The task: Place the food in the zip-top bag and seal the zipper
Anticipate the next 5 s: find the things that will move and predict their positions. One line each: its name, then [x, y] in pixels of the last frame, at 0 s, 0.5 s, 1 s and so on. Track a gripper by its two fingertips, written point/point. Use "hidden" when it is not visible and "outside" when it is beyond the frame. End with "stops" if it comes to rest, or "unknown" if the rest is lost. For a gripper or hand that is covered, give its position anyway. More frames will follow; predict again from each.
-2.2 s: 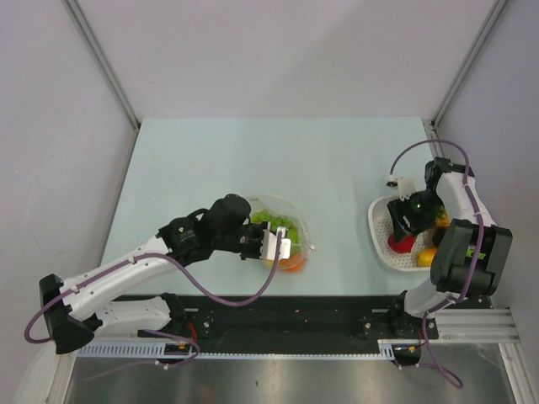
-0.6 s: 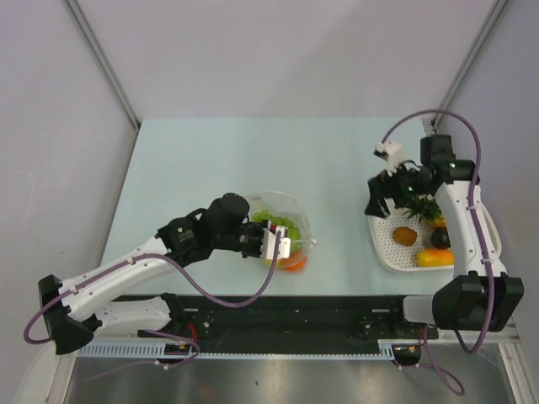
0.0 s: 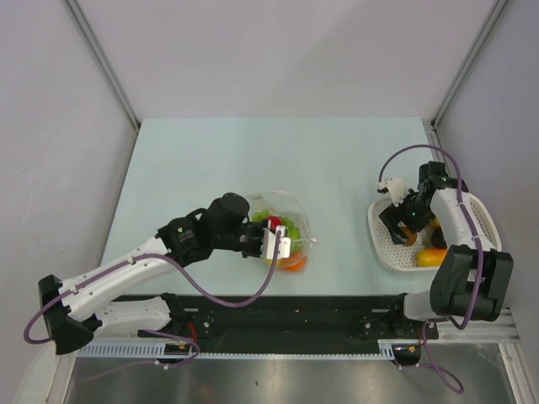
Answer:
brown kiwi: [404, 236] [406, 235] [395, 231] [385, 214] [324, 185] [291, 237] [291, 253] stops
yellow-orange mango: [437, 258] [437, 256] [420, 251] [419, 251] [419, 251] [419, 251] [419, 251] hidden [419, 251] stops
robot's right gripper: [394, 242]/[412, 225] [398, 241]/[415, 224] [394, 243]/[406, 230] [396, 222]/[404, 213] [327, 196]/[331, 182] [297, 226]/[302, 199] [324, 257]/[333, 228] [308, 236]/[311, 226] [308, 248]/[313, 230] [306, 245]/[311, 229] [306, 242]/[310, 231]

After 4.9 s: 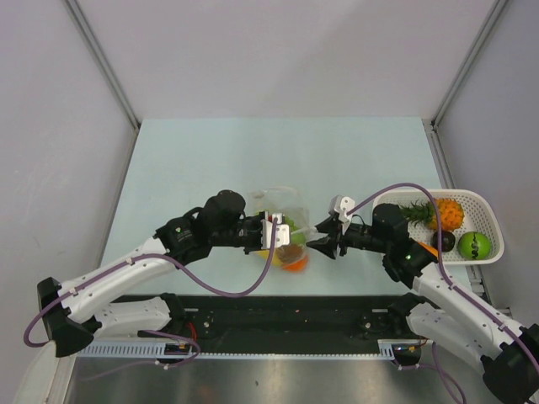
robot's left gripper: [281, 236]/[281, 236] [282, 231]/[282, 242] [304, 216]/[303, 231] [311, 221]/[309, 237] [314, 228]/[313, 232] [309, 222]/[309, 224] [310, 226]/[309, 227] [309, 226]/[309, 228] [310, 219]/[307, 230] [314, 220]/[312, 227] [312, 224]/[312, 225]
robot's right gripper: [306, 243]/[310, 230] [308, 235]/[308, 235] [309, 234]/[309, 234] [307, 235]/[307, 235] [308, 236]/[308, 236] [311, 236]/[311, 236] [307, 231]/[310, 222] [309, 229]/[309, 228] [312, 229]/[312, 229] stops

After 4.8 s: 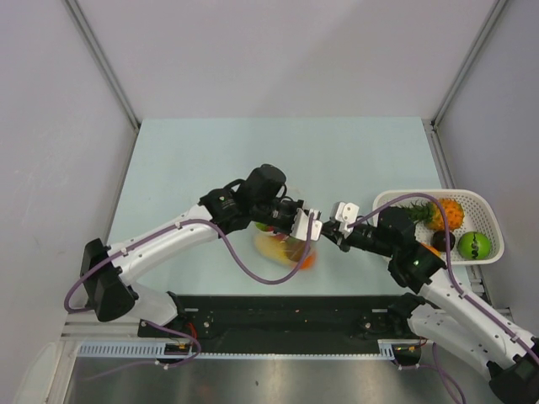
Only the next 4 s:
red apple: [279, 229] [281, 228] [287, 227] [295, 223] [287, 222] [277, 209] [270, 196] [269, 192] [269, 191]
brown kiwi: [297, 249] [301, 248] [304, 248] [314, 244] [308, 241] [300, 224] [294, 203] [293, 193] [293, 189]
clear zip-top bag with fruit: [286, 231] [289, 233] [293, 235] [300, 233] [292, 232] [280, 221] [272, 208] [272, 202] [272, 200]
robot's left gripper: [313, 225]/[313, 226] [310, 219]/[309, 220] [291, 209]/[291, 210] [251, 198]/[251, 199] [235, 197]/[235, 198] [230, 190]/[230, 190] [233, 167]/[236, 170] [206, 134]/[231, 150] [175, 153]/[203, 159]
robot's right gripper: [312, 227]/[312, 227] [316, 226]/[316, 226] [323, 224]/[323, 224] [339, 218]/[339, 218] [335, 218]/[335, 218] [319, 202]/[319, 202] [307, 174]/[313, 168] [333, 150]/[356, 137] [383, 163]/[410, 160]

